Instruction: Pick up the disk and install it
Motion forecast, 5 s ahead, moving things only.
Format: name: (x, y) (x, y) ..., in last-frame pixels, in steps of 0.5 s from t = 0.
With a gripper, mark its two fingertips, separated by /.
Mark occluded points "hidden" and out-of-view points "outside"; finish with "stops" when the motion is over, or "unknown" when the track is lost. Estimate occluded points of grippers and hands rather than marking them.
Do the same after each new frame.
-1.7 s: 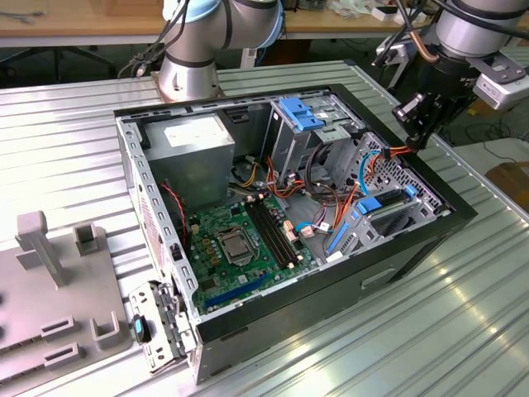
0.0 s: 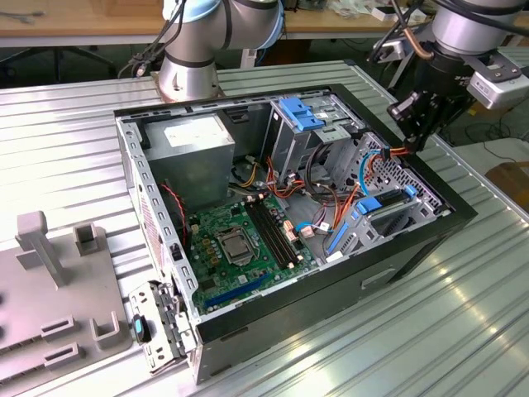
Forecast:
black SATA power connector with orange wires: (412, 151) (412, 151) (411, 152) (410, 153) (409, 154) (408, 156) (407, 157) stops
gripper: (410, 144)/(414, 143) (407, 146)/(411, 145) (402, 149)/(406, 148) (402, 149)/(406, 149) (404, 149)/(408, 148) (406, 149)/(410, 149) (407, 150)/(411, 150) (408, 151)/(412, 151) stops

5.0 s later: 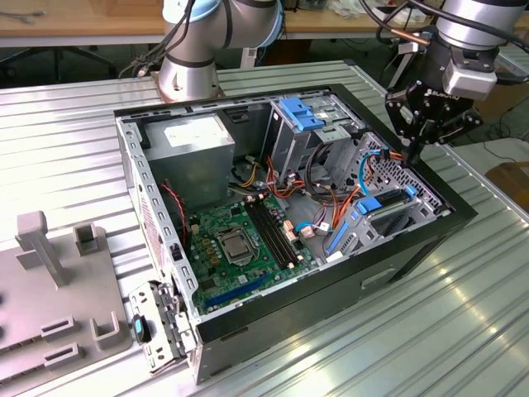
black SATA power connector with orange wires: (407, 161) (406, 162) (406, 162) (405, 163) (404, 164) (402, 165) (399, 166) (398, 167) (397, 169) stops
gripper: (408, 154)/(412, 155) (406, 155)/(411, 156) (406, 156)/(410, 157) (406, 157)/(410, 158) (405, 158)/(410, 160) (405, 159)/(409, 161) (401, 161)/(405, 163) (401, 162)/(405, 163) (400, 163)/(404, 165) stops

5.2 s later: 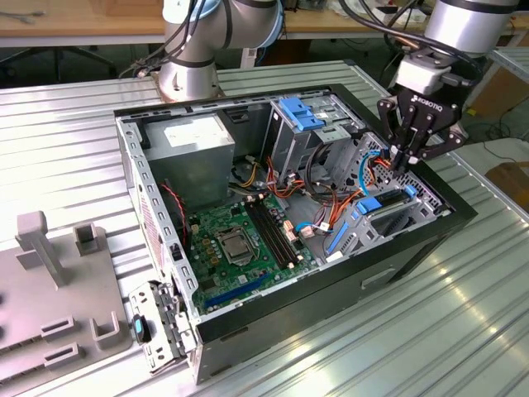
gripper: (400, 166)/(403, 168) (399, 166)/(403, 168) (393, 161)/(396, 164) (392, 161)/(395, 163) (394, 162)/(397, 165) (394, 163)/(397, 166) (395, 164)/(398, 167) (396, 166)/(399, 169) (401, 171)/(404, 174) (404, 175)/(407, 178) (404, 177)/(408, 180)

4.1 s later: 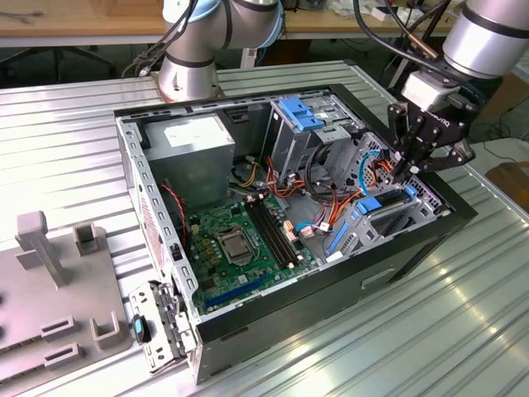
black SATA power connector with orange wires: (398, 178) (397, 180) (397, 182) (397, 183) (397, 185) stops
gripper: (402, 172)/(405, 175) (404, 176)/(408, 178) (404, 177)/(407, 180) (404, 178)/(407, 181) (403, 179)/(406, 182) (401, 181)/(404, 184) stops

